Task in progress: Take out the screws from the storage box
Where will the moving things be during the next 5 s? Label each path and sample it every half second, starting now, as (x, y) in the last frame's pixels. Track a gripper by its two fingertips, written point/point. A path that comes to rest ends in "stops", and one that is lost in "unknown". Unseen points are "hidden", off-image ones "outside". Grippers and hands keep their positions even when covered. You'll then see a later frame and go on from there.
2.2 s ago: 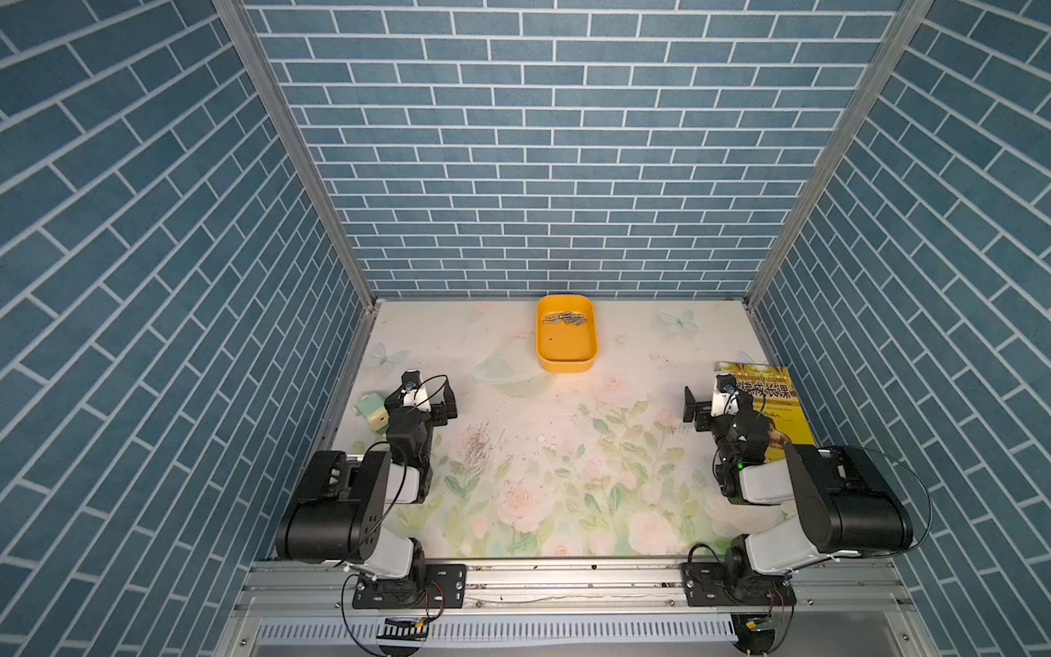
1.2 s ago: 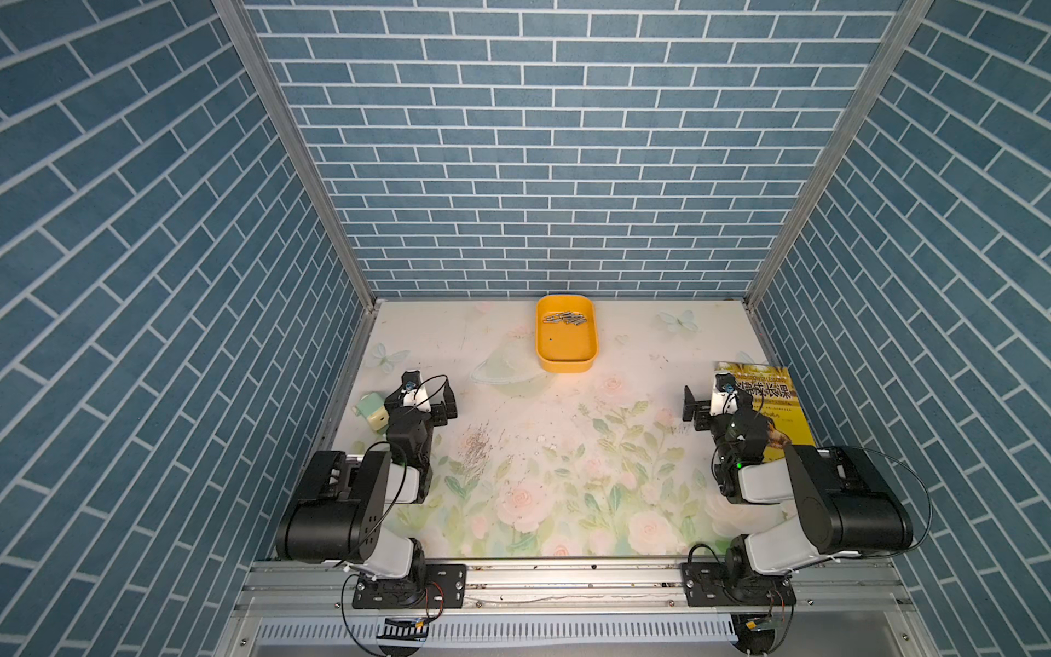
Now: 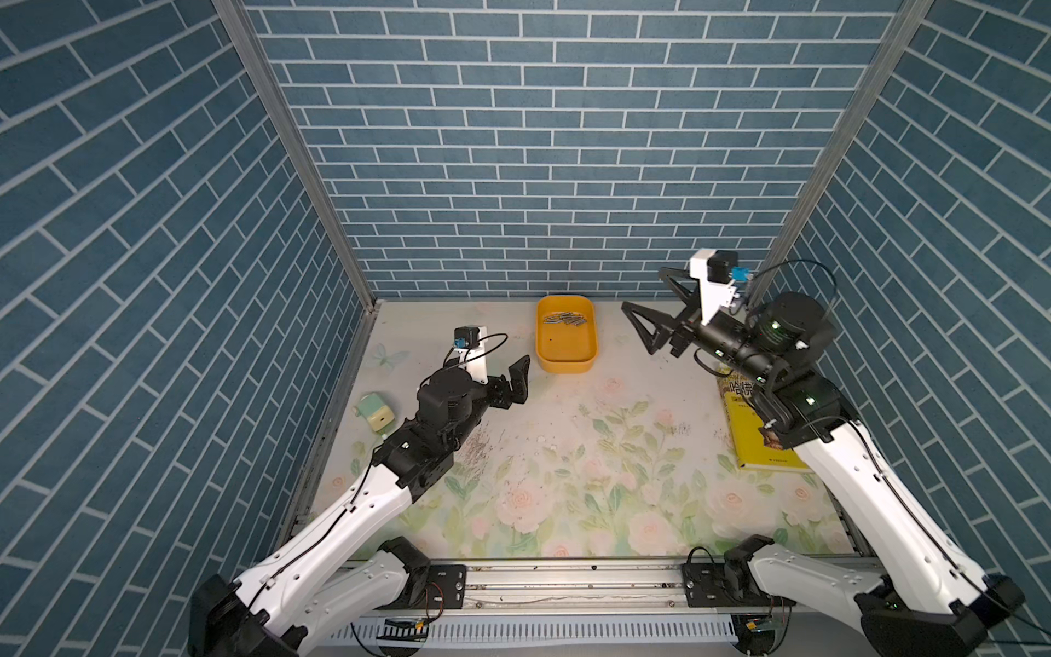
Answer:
yellow storage box: (567, 333) (567, 333) (567, 333) (567, 333) (567, 333) (567, 333) (567, 332) (572, 331) (575, 336) (563, 364) (541, 410)
robot's left gripper: (484, 352)/(528, 357) (474, 352)/(512, 350) (495, 361)/(516, 352) (489, 372)/(503, 355) (474, 369)/(495, 351) (467, 373)/(489, 355) (453, 373)/(473, 355) (454, 377)/(475, 357) (446, 371)/(473, 349) (445, 363)/(478, 345) (439, 362)/(474, 346)
robot's right gripper: (623, 304)/(657, 273) (561, 350)/(582, 317) (548, 350)/(557, 321) (554, 356)/(560, 331) (553, 356)/(558, 330) (552, 360)/(557, 335) (555, 364)/(558, 348) (562, 365)/(563, 361) (563, 372)/(563, 371) (556, 398)/(556, 396) (540, 454)/(540, 452)

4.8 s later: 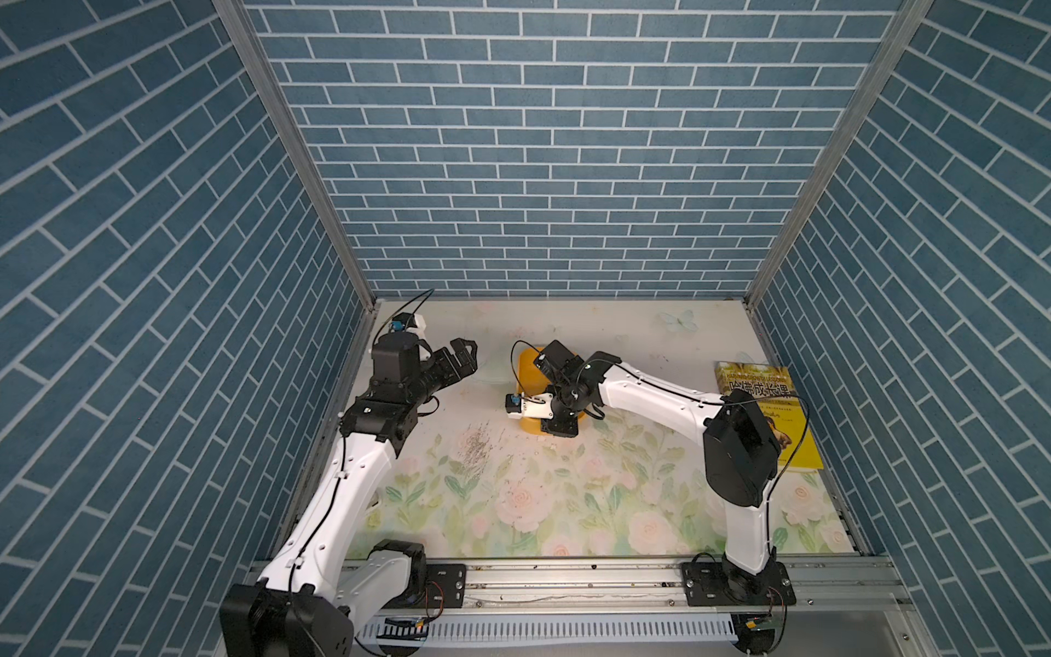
yellow storage box: (549, 391) (529, 439) (536, 442) (537, 445) (543, 449) stops
robot's left gripper: (440, 361)/(475, 345) (438, 363)/(474, 347) (437, 363)/(473, 347) (437, 363)/(473, 347) (437, 363)/(473, 347) (452, 373)/(491, 359) (453, 428)/(493, 420) (454, 429)/(497, 420) (450, 425)/(492, 414) (460, 415)/(502, 407) (460, 412)/(502, 404)
robot's right gripper: (544, 429)/(544, 427) (540, 488)/(539, 486) (539, 499)/(538, 497) (535, 504)/(535, 502) (539, 512)/(539, 503) (514, 485)/(517, 472) (527, 442)/(533, 433) (533, 425)/(537, 419) (547, 426)/(550, 421) stops

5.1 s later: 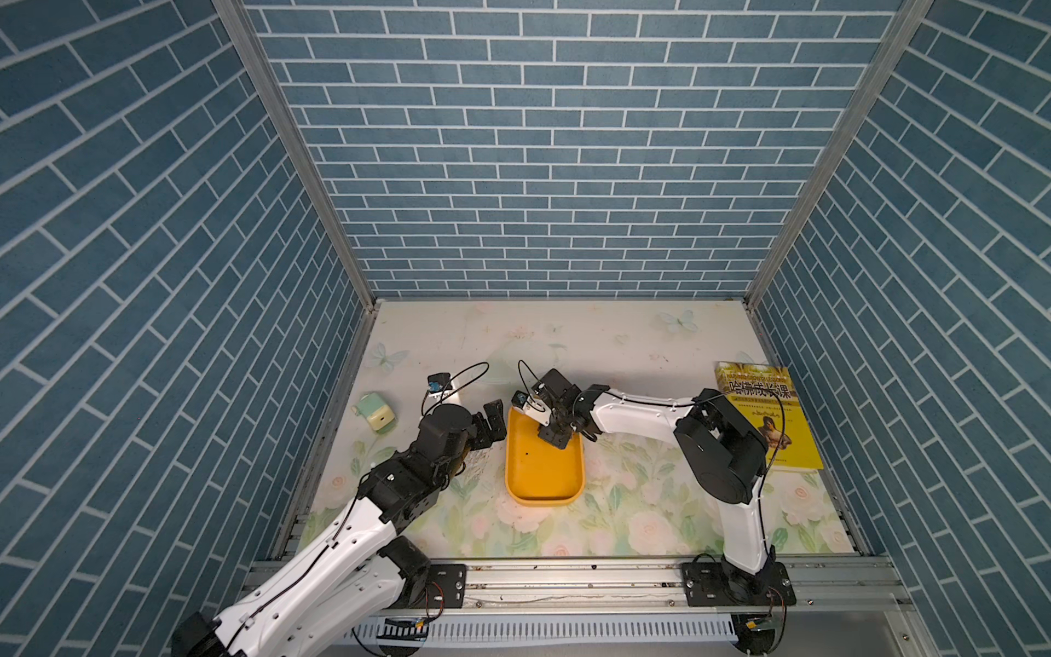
robot's left gripper: (460, 412)/(502, 404) (462, 411)/(504, 403) (465, 411)/(506, 404) (472, 410)/(513, 405) (513, 419)/(554, 426) (549, 421)/(584, 436) (545, 407)/(577, 423) (539, 412)/(569, 431) (547, 430)/(572, 446) (548, 431)/(570, 445) (545, 432)/(564, 443)
robot's right gripper: (545, 432)/(550, 423) (548, 429)/(552, 423) (548, 424)/(550, 420) (544, 394)/(547, 391) (592, 402)/(595, 399) (612, 405)/(616, 403) (612, 403)/(616, 401) (619, 396)/(622, 394) (620, 396)/(624, 394) (620, 406)/(625, 404) (617, 408)/(627, 404)

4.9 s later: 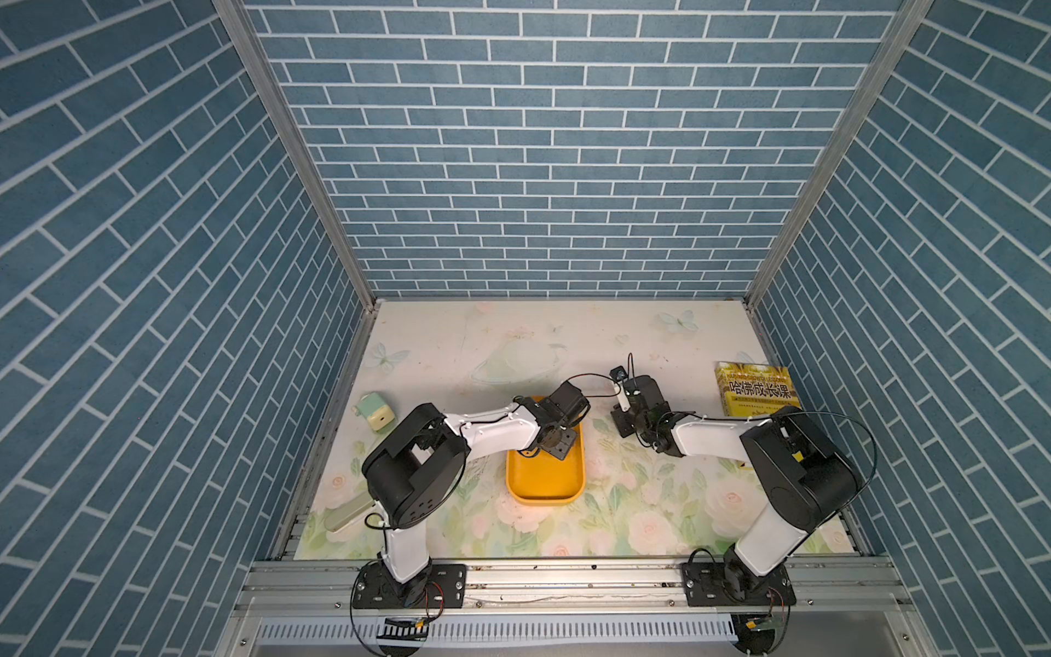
robot's left gripper: (544, 432)/(564, 444) (550, 433)/(563, 441) (555, 436)/(559, 438) (552, 437)/(554, 438) (546, 424)/(548, 425) (509, 403)/(511, 404) (473, 412)/(475, 412) (466, 424)/(468, 424) (462, 424)/(471, 422) (456, 422)/(476, 416) (451, 412)/(476, 404)
robot's right gripper: (618, 408)/(627, 404) (616, 408)/(626, 404) (615, 408)/(625, 403) (611, 403)/(621, 399) (602, 387)/(612, 381) (574, 396)/(583, 382) (543, 403)/(547, 389) (545, 409)/(548, 397) (545, 417)/(548, 406) stops

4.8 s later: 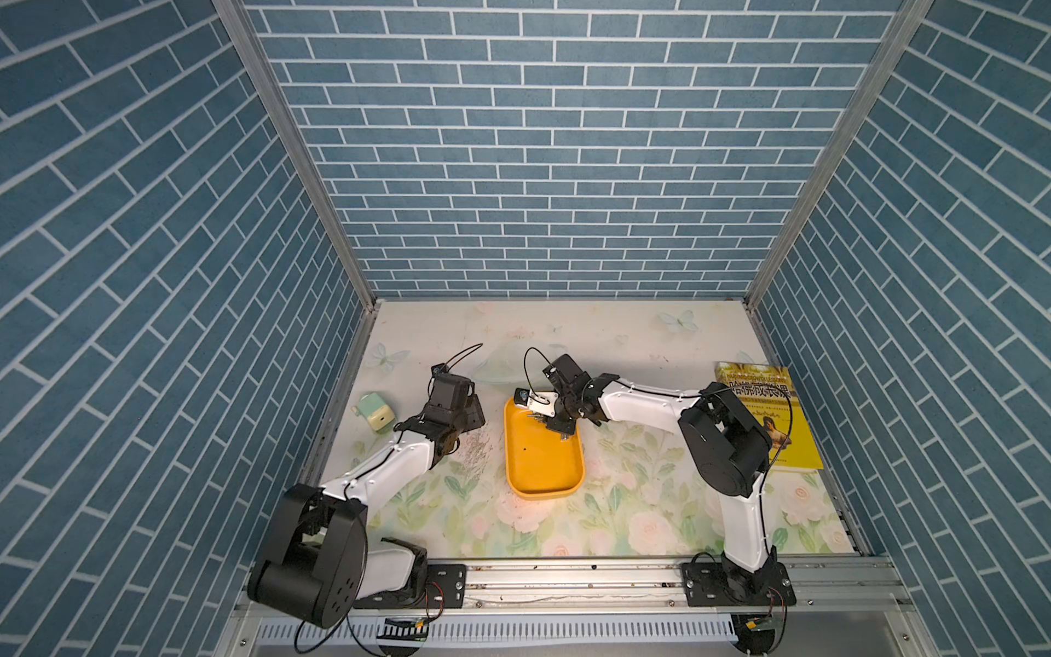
robot's left gripper: (452, 413)/(477, 406) (451, 412)/(476, 404) (450, 412)/(479, 403) (450, 411)/(480, 402) (451, 410)/(480, 401) (452, 411)/(481, 402) (452, 411)/(481, 403) (452, 411)/(481, 403) (454, 411)/(483, 403) (456, 410)/(485, 403) (493, 405)/(522, 406)
robot's right gripper: (544, 422)/(546, 412) (546, 423)/(548, 414) (546, 425)/(548, 417) (545, 419)/(545, 418) (546, 414)/(546, 413) (540, 407)/(541, 406) (539, 405)/(539, 404) (539, 408)/(539, 407) (538, 406)/(538, 406) (545, 399)/(545, 399) (590, 382)/(591, 381)

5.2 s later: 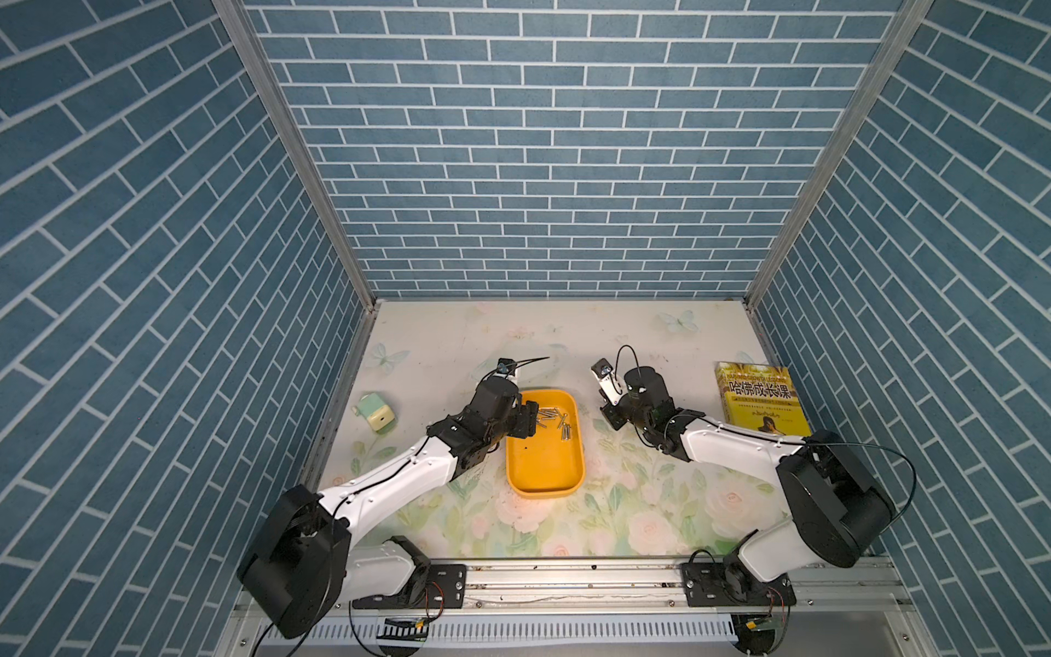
robot's left gripper: (509, 403)/(537, 407) (533, 411)/(558, 418) (531, 416)/(553, 422) (535, 422)/(555, 427) (538, 425)/(556, 428) (531, 423)/(548, 425) (535, 419)/(546, 420) (542, 419)/(543, 419) (541, 410)/(542, 410) (534, 406)/(552, 409) (535, 422)/(550, 424)

